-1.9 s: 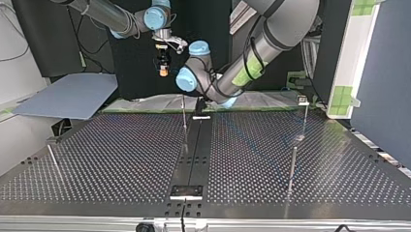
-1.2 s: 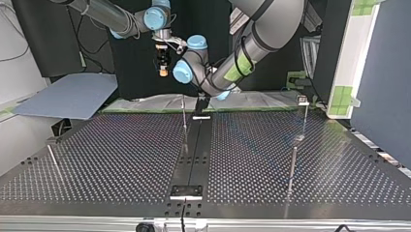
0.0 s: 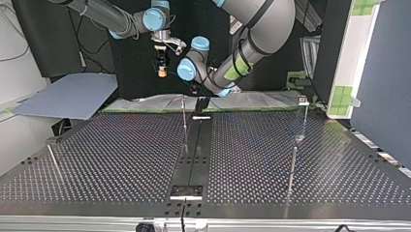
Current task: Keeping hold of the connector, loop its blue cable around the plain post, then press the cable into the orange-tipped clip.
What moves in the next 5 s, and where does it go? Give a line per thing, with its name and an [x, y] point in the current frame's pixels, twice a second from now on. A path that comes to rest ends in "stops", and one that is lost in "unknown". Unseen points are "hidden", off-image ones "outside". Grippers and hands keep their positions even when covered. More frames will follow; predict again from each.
robot's left gripper: [195, 93] [198, 94] [195, 96] [194, 97] [195, 96] [196, 104] [197, 107] [197, 117] [201, 119] [201, 118] [203, 114]
robot's right gripper: [164, 73] [163, 73] [161, 77] [160, 79] [161, 81] [158, 88] [153, 91] [153, 98] stops

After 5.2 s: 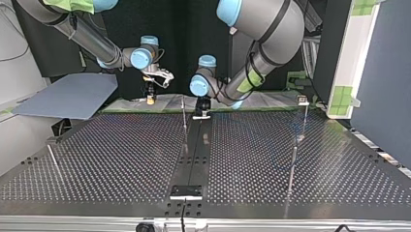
robot's left gripper: [204, 113] [200, 110] [201, 91] [197, 81] [195, 78] [195, 78] [193, 79] [198, 79] [206, 76] [210, 81] [204, 92]
robot's right gripper: [152, 100] [150, 99] [150, 98] [150, 98] [150, 98] [151, 98] [153, 97] [161, 85] [162, 79] [164, 79] [168, 80]

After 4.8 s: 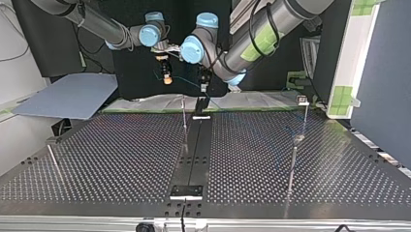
robot's left gripper: [204, 87] [205, 99] [209, 101] [209, 104] [203, 98] [206, 96] [209, 89] [202, 92] [205, 94] [207, 92] [207, 96]
robot's right gripper: [168, 79] [168, 83] [169, 85] [170, 86] [171, 86] [172, 86] stops

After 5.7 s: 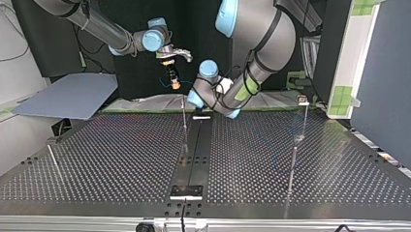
blue cable with connector: [254, 124] [259, 121] [260, 119] [260, 118] [259, 117] [260, 115] stops
robot's left gripper: [213, 92] [216, 88] [215, 87] [216, 86] [214, 90] [216, 88] [216, 84] [212, 84] [211, 89] [207, 95] [205, 100]
robot's right gripper: [175, 85] [176, 85] [176, 85] [177, 84] [177, 83] [176, 84] [175, 85] [173, 86] [168, 89] [166, 92] [163, 93]

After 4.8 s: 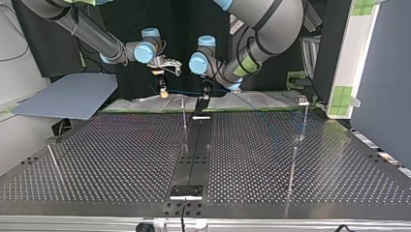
blue cable with connector: [258, 113] [258, 115] [257, 115] [252, 116] [250, 117] [248, 119] [247, 121] [245, 124] [244, 126] stops
robot's left gripper: [207, 99] [202, 98] [200, 96] [200, 95] [197, 94] [195, 97] [195, 101] [196, 107] [196, 110] [196, 110] [200, 115]
robot's right gripper: [164, 93] [163, 92] [161, 90] [151, 92] [151, 91] [151, 93] [149, 95] [148, 97] [146, 98] [149, 99] [147, 104]

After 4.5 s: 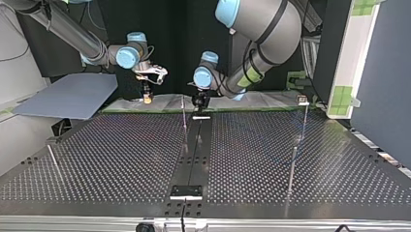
robot's left gripper: [196, 110] [200, 115] [200, 116] [203, 115] [202, 112] [194, 106] [186, 86] [185, 88] [186, 90] [187, 87] [185, 84]
robot's right gripper: [149, 99] [147, 104] stops

